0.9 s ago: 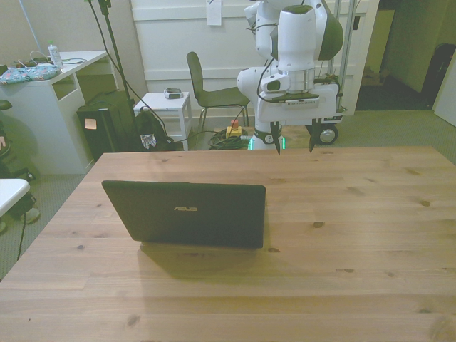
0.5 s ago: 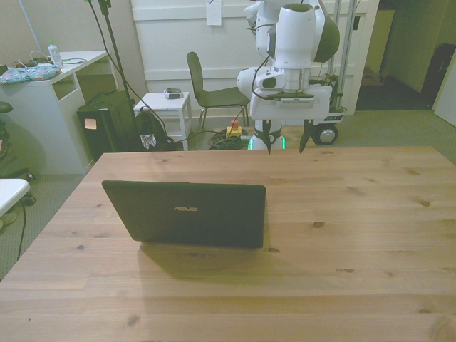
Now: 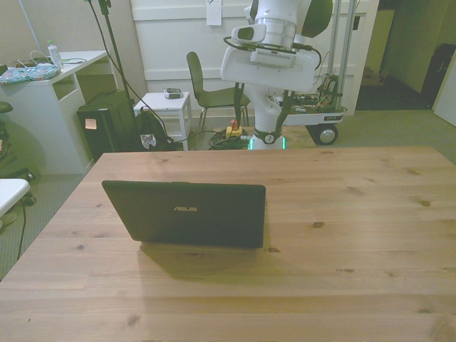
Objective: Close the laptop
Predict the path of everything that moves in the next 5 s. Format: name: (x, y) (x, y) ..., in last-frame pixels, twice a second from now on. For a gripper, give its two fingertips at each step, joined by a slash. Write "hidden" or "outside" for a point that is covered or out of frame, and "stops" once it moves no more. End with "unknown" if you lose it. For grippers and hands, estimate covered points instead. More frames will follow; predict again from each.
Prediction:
black ASUS laptop: (190, 213) (190, 213) (190, 213) (190, 213) (190, 213) (190, 213) (191, 209) (193, 204) (196, 201) (200, 199) (202, 209)
gripper: (241, 127)/(275, 132) (189, 123)/(231, 132) (147, 149)/(194, 160) (142, 195)/(188, 202) (149, 199)/(190, 205) (160, 201)/(179, 203) (175, 197)/(178, 197) (195, 191)/(195, 191) (233, 190)/(233, 190) (240, 171)/(240, 171) (237, 175)/(237, 175)

